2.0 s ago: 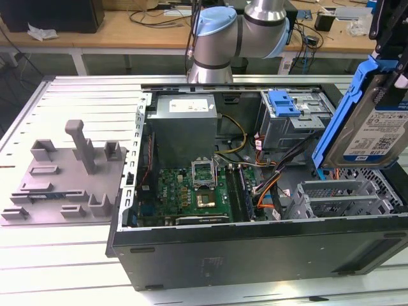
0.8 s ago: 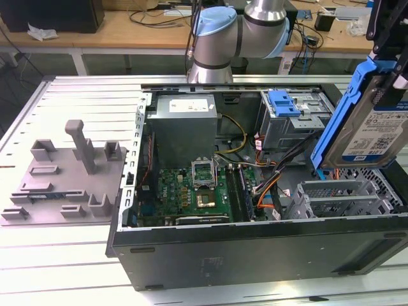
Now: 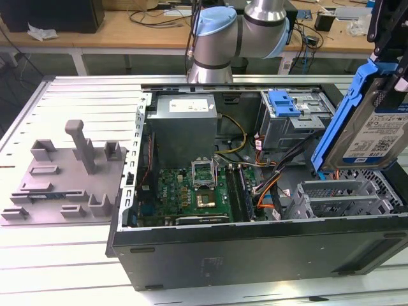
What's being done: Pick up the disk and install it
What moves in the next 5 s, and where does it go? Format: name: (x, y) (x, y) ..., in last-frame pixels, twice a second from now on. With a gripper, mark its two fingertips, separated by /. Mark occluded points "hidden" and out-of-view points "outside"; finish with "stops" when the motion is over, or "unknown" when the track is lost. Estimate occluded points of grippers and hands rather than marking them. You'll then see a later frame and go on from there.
hard disk in blue caddy: (375, 119) (375, 122) (373, 125) (373, 126) (372, 128) (371, 130) (370, 131) (369, 133) (369, 135) (368, 137) (367, 138)
gripper: (369, 87)/(382, 101) (369, 88)/(382, 103) (366, 93)/(379, 108) (366, 95)/(378, 110) (365, 96)/(377, 111) (364, 98)/(376, 113) (363, 101)/(375, 116) (362, 104)/(374, 119) (361, 105)/(373, 120) (360, 107)/(372, 122) (360, 109)/(371, 125)

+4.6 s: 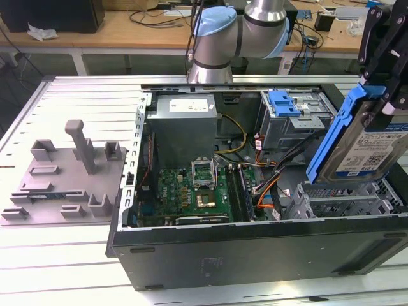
hard disk in blue caddy: (368, 137) (367, 139) (366, 140) (366, 142) (364, 144) (363, 146) (363, 147) (362, 149) (362, 150) (361, 152) (360, 154)
gripper: (360, 108)/(372, 123) (359, 110)/(371, 125) (359, 112)/(370, 127) (358, 114)/(369, 129) (357, 116)/(368, 132) (356, 118)/(367, 134) (355, 120)/(366, 136) (355, 122)/(366, 138) (355, 124)/(366, 139) (355, 125)/(365, 141) (354, 128)/(364, 144)

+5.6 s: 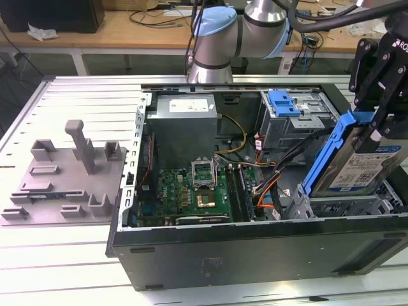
hard disk in blue caddy: (358, 156) (356, 159) (355, 163) (353, 166) (351, 170) (349, 173) (347, 176) (346, 179) (344, 181) (324, 211) (324, 211)
gripper: (351, 132)/(362, 147) (349, 135)/(359, 151) (347, 139)/(357, 155) (345, 142)/(355, 158) (343, 146)/(352, 162) (341, 150)/(350, 166) (339, 154)/(348, 169) (338, 157)/(346, 172) (336, 159)/(345, 175) (334, 155)/(347, 180) (334, 154)/(348, 181)

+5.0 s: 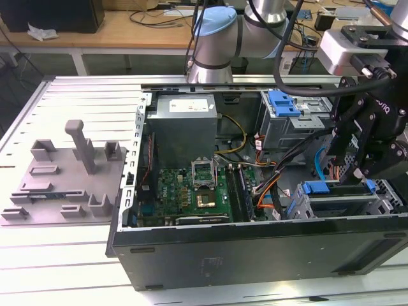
gripper: (334, 154)/(348, 181) (333, 154)/(348, 181) (333, 154)/(348, 181) (333, 154)/(348, 181) (333, 154)/(348, 181) (334, 155)/(348, 182) (336, 158)/(352, 184) (336, 154)/(353, 177) (332, 144)/(349, 164) (330, 135)/(346, 152) (336, 134)/(354, 149)

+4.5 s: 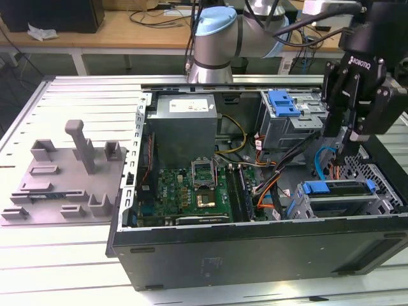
gripper: (330, 135)/(346, 152) (336, 134)/(354, 149) (349, 131)/(369, 145) (353, 130)/(373, 143) (352, 130)/(369, 143) (352, 127)/(368, 140) (350, 125)/(366, 137) (352, 125)/(368, 137) (357, 126)/(373, 138) (357, 129)/(371, 140) (358, 132)/(368, 141)

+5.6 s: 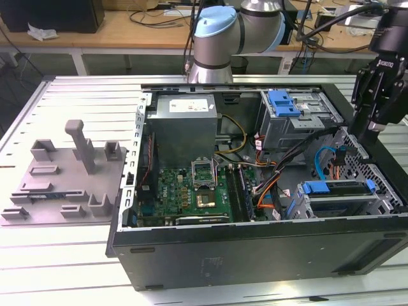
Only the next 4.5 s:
gripper: (357, 134)/(366, 143) (356, 136)/(364, 145) (352, 136)/(360, 144) (351, 138)/(359, 146) (350, 140)/(358, 148) (350, 143)/(357, 149) (350, 143)/(357, 149) (349, 144)/(355, 151) stops

